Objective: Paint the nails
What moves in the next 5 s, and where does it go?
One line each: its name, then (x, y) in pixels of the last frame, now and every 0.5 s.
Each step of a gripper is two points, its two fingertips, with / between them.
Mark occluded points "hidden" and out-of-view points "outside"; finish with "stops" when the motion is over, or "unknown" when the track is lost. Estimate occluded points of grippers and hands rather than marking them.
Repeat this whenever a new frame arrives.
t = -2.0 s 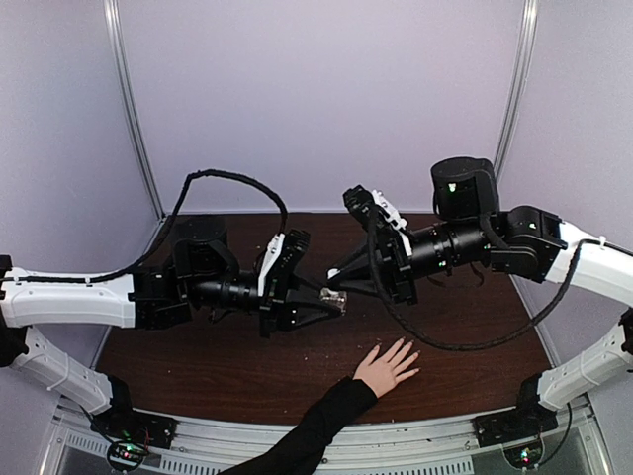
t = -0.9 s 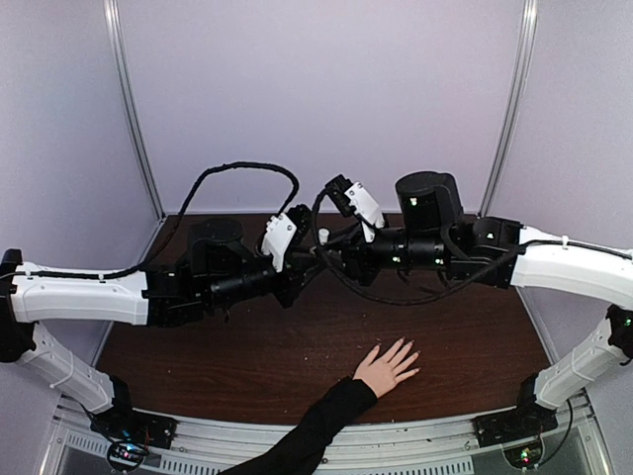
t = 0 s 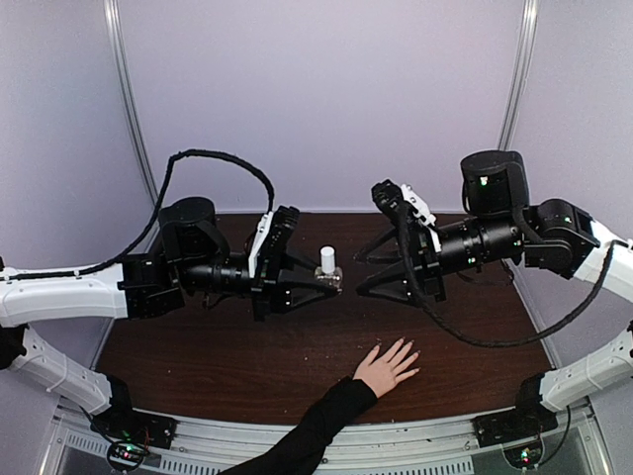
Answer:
clear nail polish bottle: (328, 276) (340, 302) (343, 311) (344, 309) (338, 293) (329, 272) (322, 254) (309, 225) (318, 242) (330, 278) (333, 289)
white nail polish cap: (327, 259) (341, 281) (346, 289) (345, 287) (338, 272) (328, 254) (321, 239) (307, 211) (315, 224) (327, 258) (331, 267)
robot's left gripper: (336, 279)/(335, 290) (349, 304)/(344, 315) (353, 313)/(347, 323) (353, 313)/(347, 324) (346, 300)/(343, 310) (332, 270)/(335, 279) (317, 252)/(323, 259) (312, 229)/(318, 234) (325, 245)/(328, 253) (339, 285)/(335, 295) (343, 300)/(336, 309)
robot's right gripper: (357, 289)/(356, 259) (354, 303)/(342, 275) (348, 307)/(336, 286) (341, 296)/(337, 288) (334, 287)/(331, 279) (319, 260)/(320, 253) (310, 241)/(314, 236) (311, 269)/(323, 252) (344, 271)/(349, 247) (356, 298)/(347, 271) (347, 295)/(335, 272)

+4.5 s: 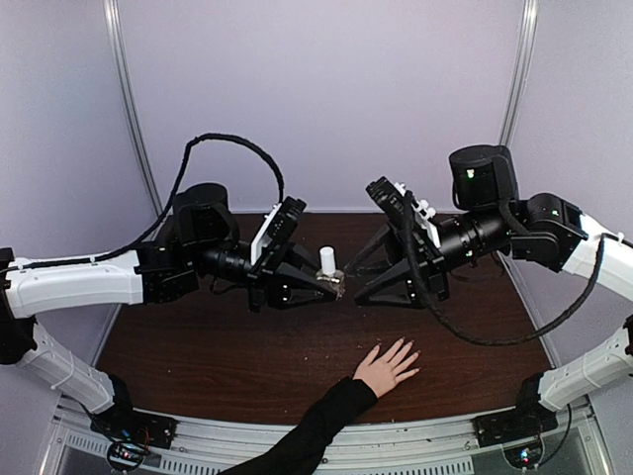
clear nail polish bottle: (330, 280) (333, 290) (335, 299) (336, 301) (335, 295) (331, 282) (323, 261) (314, 240) (310, 230) (315, 255) (323, 290)
white nail polish cap: (327, 260) (331, 268) (335, 275) (336, 277) (334, 272) (329, 261) (321, 243) (314, 224) (309, 215) (314, 238) (323, 271)
robot's left gripper: (339, 285)/(335, 295) (343, 300)/(336, 309) (345, 305)/(338, 314) (345, 308)/(337, 317) (345, 301)/(339, 311) (339, 282)/(337, 292) (325, 254)/(329, 262) (317, 249)/(323, 256) (312, 228)/(318, 234) (321, 262)/(321, 273) (330, 298)/(325, 308)
robot's right gripper: (356, 298)/(347, 271) (347, 295)/(335, 272) (337, 288)/(327, 274) (332, 285)/(326, 278) (330, 281)/(326, 275) (324, 268)/(323, 262) (316, 241)/(318, 236) (312, 238)/(317, 233) (314, 266)/(327, 250) (354, 280)/(355, 246) (353, 295)/(339, 261)

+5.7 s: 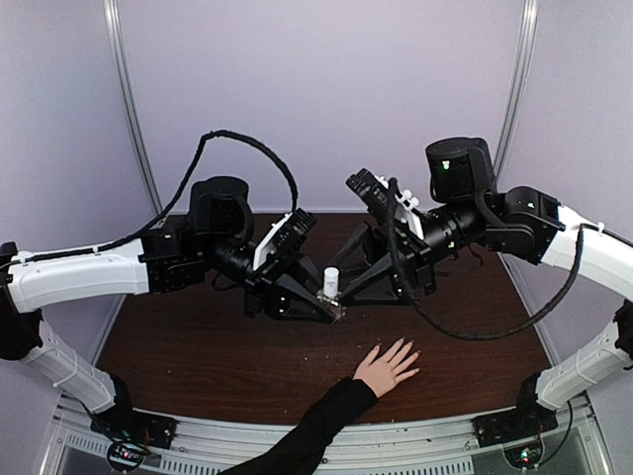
clear nail polish bottle: (330, 304) (332, 308) (330, 300) (325, 278) (323, 259) (323, 256) (323, 261) (329, 280) (335, 298) (336, 299) (330, 280)
white nail polish cap: (331, 282) (331, 283) (329, 277) (324, 260) (322, 244) (321, 241) (320, 245) (326, 261) (332, 278) (333, 278) (328, 261)
robot's left gripper: (340, 308)/(333, 318) (342, 309)/(334, 319) (342, 304)/(335, 314) (333, 279)/(332, 290) (326, 260)/(331, 268) (328, 257)/(333, 265) (332, 267)/(332, 276) (342, 297)/(337, 307) (346, 308)/(340, 318) (346, 306)/(341, 316) (339, 284)/(338, 294)
robot's right gripper: (341, 301)/(325, 276) (331, 299)/(322, 286) (327, 294)/(323, 286) (320, 274)/(318, 267) (315, 256)/(318, 249) (318, 257)/(329, 235) (345, 274)/(344, 244) (343, 294)/(334, 269) (334, 294)/(325, 278) (329, 290)/(325, 282) (323, 273)/(321, 266)

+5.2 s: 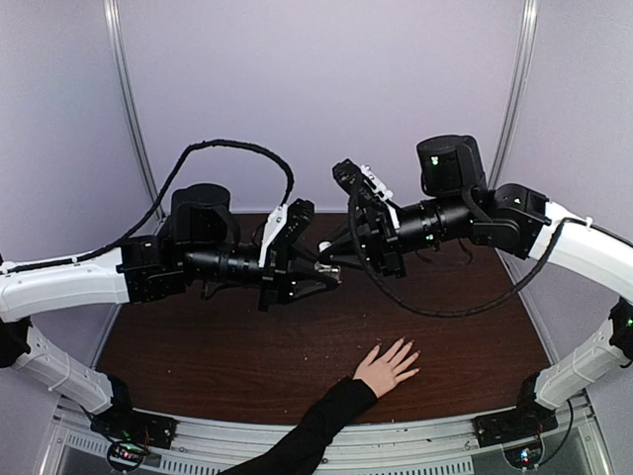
clear nail polish bottle: (327, 271) (322, 254) (316, 240) (315, 247) (319, 295) (327, 309) (327, 308) (322, 294) (320, 264) (319, 242) (318, 234)
white nail polish cap: (325, 253) (320, 237) (315, 226) (313, 231) (317, 276) (324, 289) (324, 288) (320, 277) (318, 248) (318, 228) (318, 220)
robot's left gripper: (334, 270)/(335, 280) (323, 246)/(328, 253) (315, 234)/(322, 240) (322, 248)/(325, 257) (327, 298)/(323, 309) (337, 315)/(330, 325) (338, 314)/(331, 325) (331, 297)/(328, 309) (326, 266)/(327, 276) (323, 243)/(329, 250) (321, 236)/(328, 243)
robot's right gripper: (319, 260)/(319, 253) (313, 235)/(316, 230) (314, 252)/(328, 235) (342, 255)/(352, 232) (347, 283)/(339, 259) (330, 295)/(319, 277) (322, 294)/(317, 285) (316, 282)/(313, 275) (311, 253)/(312, 247) (314, 229)/(318, 224) (316, 231)/(324, 222)

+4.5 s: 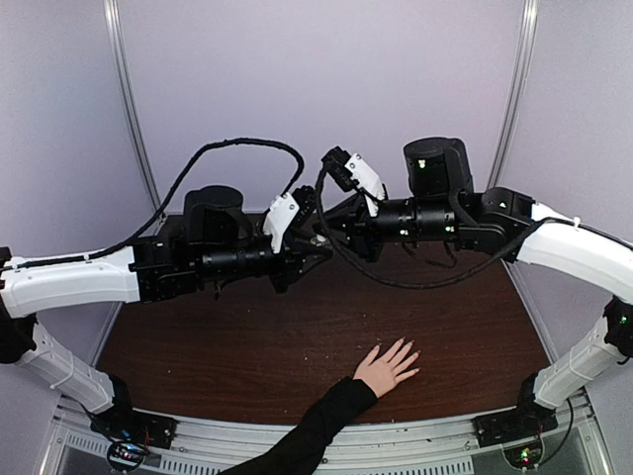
clear nail polish bottle: (319, 242) (318, 234) (318, 239) (318, 287) (322, 303) (327, 311) (328, 309) (328, 283) (328, 252) (328, 243) (330, 254)
white nail polish cap: (318, 228) (318, 220) (317, 225) (315, 269) (318, 283) (323, 290) (324, 288) (324, 265) (325, 238) (325, 229) (325, 237)
robot's left gripper: (323, 243)/(329, 250) (321, 236)/(328, 243) (323, 236)/(327, 245) (328, 296)/(323, 307) (336, 315)/(328, 326) (337, 320)/(329, 330) (338, 310)/(333, 321) (338, 282)/(337, 294) (333, 250)/(337, 259) (332, 244)/(338, 251) (338, 255)/(340, 264)
robot's right gripper: (314, 229)/(318, 224) (316, 231)/(324, 222) (341, 233)/(352, 212) (351, 277)/(341, 252) (333, 296)/(320, 274) (324, 304)/(314, 290) (319, 295)/(314, 288) (317, 272)/(316, 265) (316, 241)/(318, 234) (321, 242)/(333, 225) (340, 247)/(346, 222)

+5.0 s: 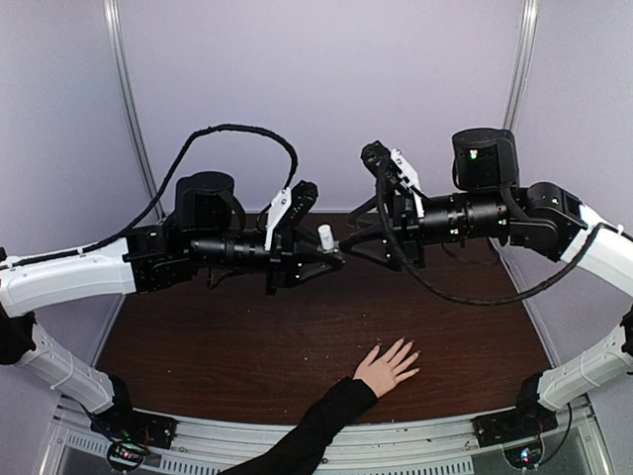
clear nail polish bottle: (330, 253) (328, 290) (328, 310) (330, 314) (327, 287) (326, 254) (326, 251) (323, 287) (318, 312) (323, 317) (323, 311)
white nail polish cap: (325, 237) (323, 271) (323, 290) (324, 293) (320, 269) (321, 240) (321, 237) (315, 270) (310, 292) (316, 296) (316, 291)
robot's left gripper: (338, 255)/(340, 264) (334, 301)/(329, 312) (339, 316)/(332, 327) (340, 317)/(333, 328) (336, 286)/(335, 296) (331, 253)/(336, 261) (333, 253)/(336, 262) (333, 295)/(330, 306) (329, 318)/(322, 329) (334, 322)/(327, 332) (336, 322)/(329, 332)
robot's right gripper: (340, 247)/(346, 222) (345, 280)/(335, 257) (331, 296)/(320, 279) (322, 298)/(317, 291) (314, 274)/(313, 268) (316, 242)/(318, 236) (334, 239)/(343, 220) (349, 272)/(346, 246) (337, 297)/(328, 273) (324, 303)/(313, 283) (315, 302)/(309, 292)

